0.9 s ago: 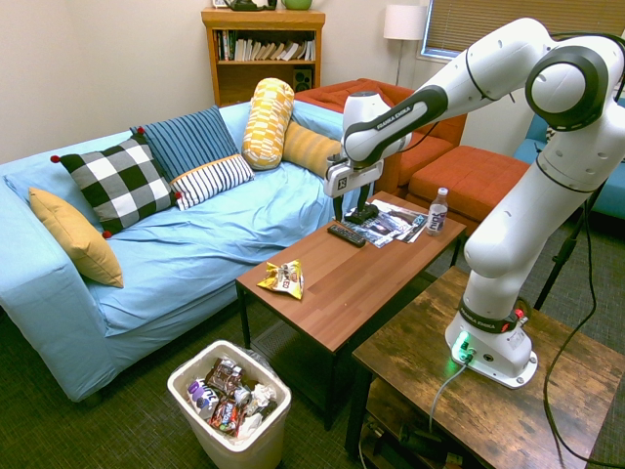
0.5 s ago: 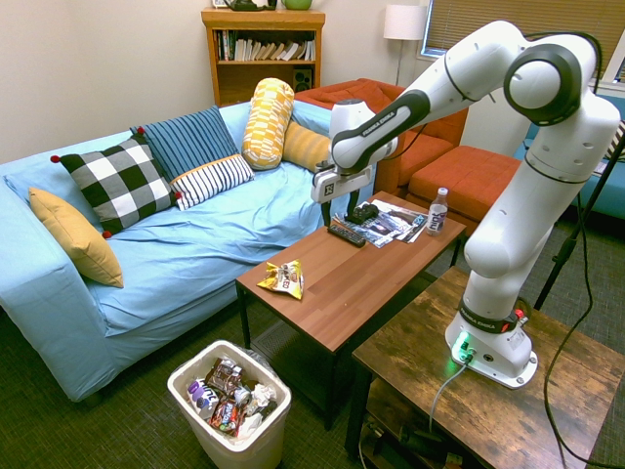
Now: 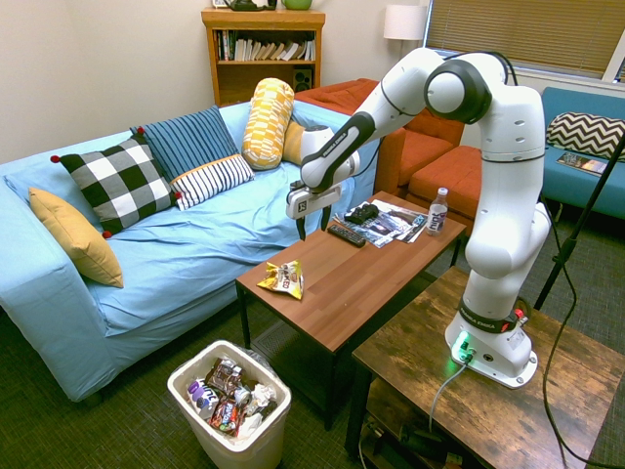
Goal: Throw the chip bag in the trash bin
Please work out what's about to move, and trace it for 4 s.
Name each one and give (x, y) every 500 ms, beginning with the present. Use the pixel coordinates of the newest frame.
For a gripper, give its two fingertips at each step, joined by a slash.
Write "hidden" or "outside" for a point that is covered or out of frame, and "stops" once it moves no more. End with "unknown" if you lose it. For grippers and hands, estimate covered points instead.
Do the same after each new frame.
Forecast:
yellow chip bag: (283, 279) (283, 279) (283, 279) (283, 279) (287, 277) (270, 300) (251, 327) (232, 352) (227, 362)
robot gripper: (303, 240)/(323, 231) (291, 256)/(310, 246) (279, 272)/(298, 262) (276, 278)/(295, 267) (281, 278)/(293, 269) (264, 300)/(273, 293) (244, 326)/(251, 320) (225, 350)/(229, 346) (223, 355)/(229, 343)

